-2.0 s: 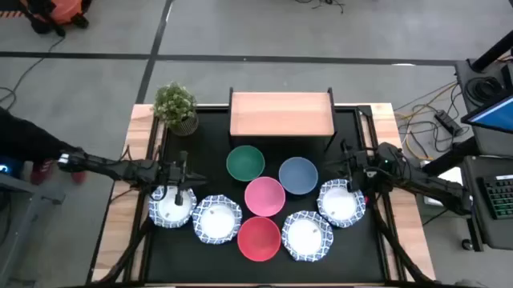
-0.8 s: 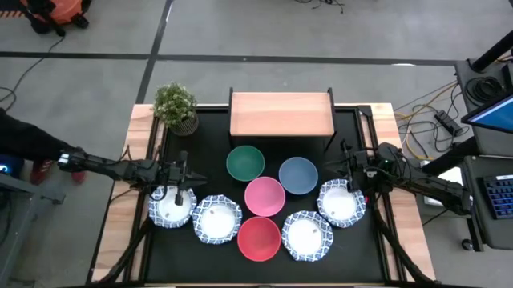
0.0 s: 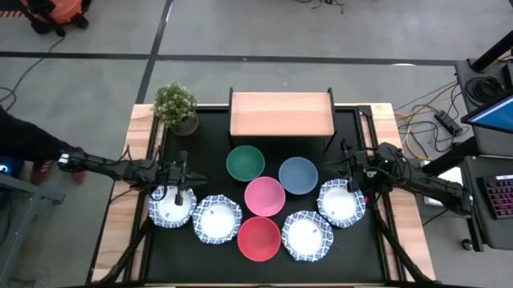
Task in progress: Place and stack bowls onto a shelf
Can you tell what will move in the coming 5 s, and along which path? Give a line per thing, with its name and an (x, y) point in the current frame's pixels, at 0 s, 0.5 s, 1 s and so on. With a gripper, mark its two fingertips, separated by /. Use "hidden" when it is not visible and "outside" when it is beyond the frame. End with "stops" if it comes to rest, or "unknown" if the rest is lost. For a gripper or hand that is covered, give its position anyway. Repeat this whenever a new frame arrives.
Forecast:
left gripper: (208, 181)/(208, 178) (208, 181)/(208, 178) (208, 181)/(208, 178) (207, 180)/(207, 177) (203, 174)/(203, 171) (197, 165)/(197, 162) (209, 165)/(209, 162) (224, 187)/(225, 182) (228, 191)/(232, 181) (227, 179)/(239, 170) (226, 175)/(237, 167)
right gripper: (323, 167)/(323, 165) (323, 167)/(323, 165) (323, 167)/(323, 165) (324, 166)/(324, 164) (328, 159)/(328, 157) (330, 154)/(330, 151) (333, 159)/(332, 156) (342, 170)/(340, 166) (342, 183)/(340, 179) stops

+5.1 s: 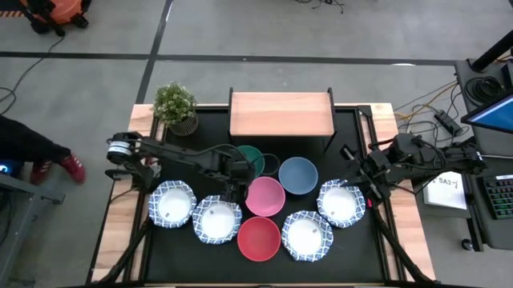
green bowl: (245, 163) (242, 162) (255, 148) (256, 118) (253, 104) stops
left gripper: (225, 174)/(237, 166) (228, 173)/(231, 170) (240, 159)/(242, 157) (240, 130)/(243, 127) (239, 113)/(241, 111) (239, 112)/(244, 108) (238, 116)/(248, 109) (244, 142)/(250, 135) (247, 174)/(248, 166) (242, 174)/(242, 167) (243, 174)/(243, 167)
right gripper: (340, 186)/(338, 182) (340, 186)/(338, 182) (340, 186)/(338, 182) (339, 187)/(337, 182) (338, 187)/(337, 182) (338, 187)/(337, 182) (331, 185)/(329, 180) (323, 185)/(320, 178) (332, 190)/(327, 180) stops

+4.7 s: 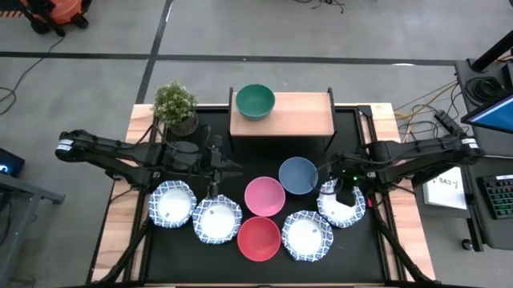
blue-patterned paper bowl: (341, 203) (341, 203) (340, 204) (343, 202) (327, 185) (308, 159) (305, 134) (302, 108) stops
left gripper: (243, 174)/(243, 167) (243, 174)/(243, 167) (243, 174)/(243, 167) (243, 174)/(243, 167) (244, 172)/(244, 165) (244, 171)/(244, 164) (243, 171)/(243, 164) (243, 171)/(243, 164) (243, 179)/(248, 172) (243, 187)/(254, 181) (243, 194)/(257, 186)
right gripper: (334, 192)/(330, 179) (334, 191)/(331, 179) (333, 188)/(332, 181) (336, 182)/(335, 179) (329, 163)/(328, 160) (321, 137)/(319, 134) (318, 115)/(318, 111) (316, 93)/(317, 89) (318, 110)/(318, 104) (320, 127)/(320, 119) (324, 154)/(323, 145)

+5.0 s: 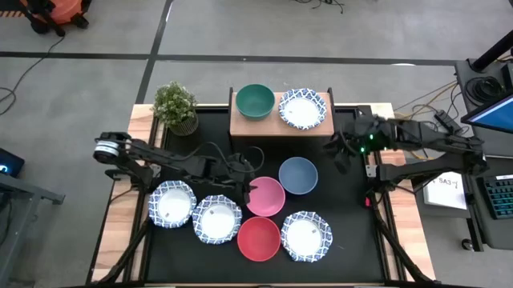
pink bowl: (265, 196) (265, 196) (260, 195) (250, 166) (249, 139) (251, 113) (252, 94) stops
left gripper: (243, 194)/(257, 186) (243, 194)/(257, 185) (245, 183)/(248, 181) (241, 149)/(243, 146) (239, 123)/(242, 121) (239, 100)/(241, 98) (239, 82)/(241, 80) (239, 84)/(242, 82) (239, 84)/(242, 81) (238, 84)/(244, 80) (240, 84)/(248, 77)
right gripper: (324, 154)/(323, 145) (314, 167)/(313, 161) (311, 172)/(312, 165) (310, 173)/(311, 165) (309, 173)/(311, 165) (309, 172)/(311, 165) (309, 172)/(311, 165) (309, 172)/(311, 165) (307, 171)/(310, 163) stops

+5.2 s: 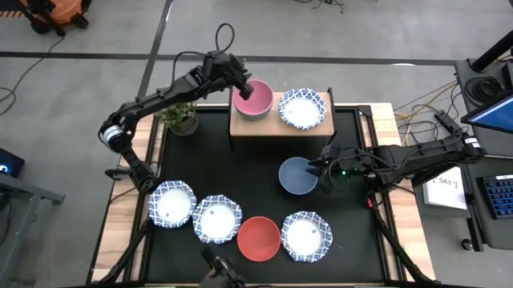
blue-patterned paper bowl: (307, 236) (307, 236) (307, 236) (307, 236) (307, 236) (307, 236) (310, 237) (302, 197) (301, 137) (302, 99) (301, 107)
left gripper: (244, 83)/(252, 74) (256, 104)/(256, 95) (249, 166)/(249, 158) (246, 173)/(246, 166) (243, 181)/(243, 174) (240, 188)/(240, 182) (240, 187)/(241, 180) stops
right gripper: (305, 170)/(308, 163) (305, 176)/(306, 168) (296, 186)/(297, 178) (300, 198)/(301, 189) (304, 210)/(304, 200) (308, 222)/(307, 211) (309, 218)/(308, 214) (314, 179)/(313, 175) (321, 125)/(320, 122) (322, 91)/(321, 88) (318, 98)/(322, 91)

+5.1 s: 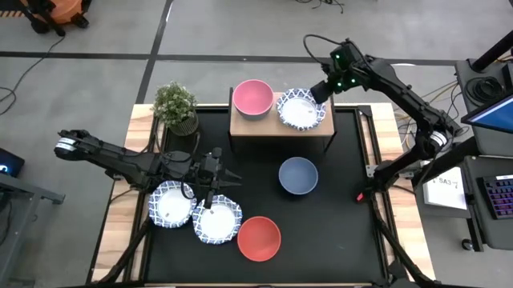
red bowl: (259, 238) (259, 238) (259, 238) (259, 238) (260, 241) (261, 244) (262, 223) (258, 148) (255, 118) (253, 103) (252, 94)
left gripper: (241, 185)/(242, 178) (246, 187)/(246, 181) (244, 207)/(251, 202) (241, 227)/(256, 222) (245, 228)/(254, 224) (248, 229)/(252, 226) (251, 205)/(254, 203) (245, 132)/(248, 129) (242, 103)/(245, 101) (241, 90)/(243, 87) (240, 82)/(242, 79)
right gripper: (317, 100)/(322, 92) (320, 111)/(321, 104) (316, 147)/(317, 140) (313, 183)/(312, 177) stops

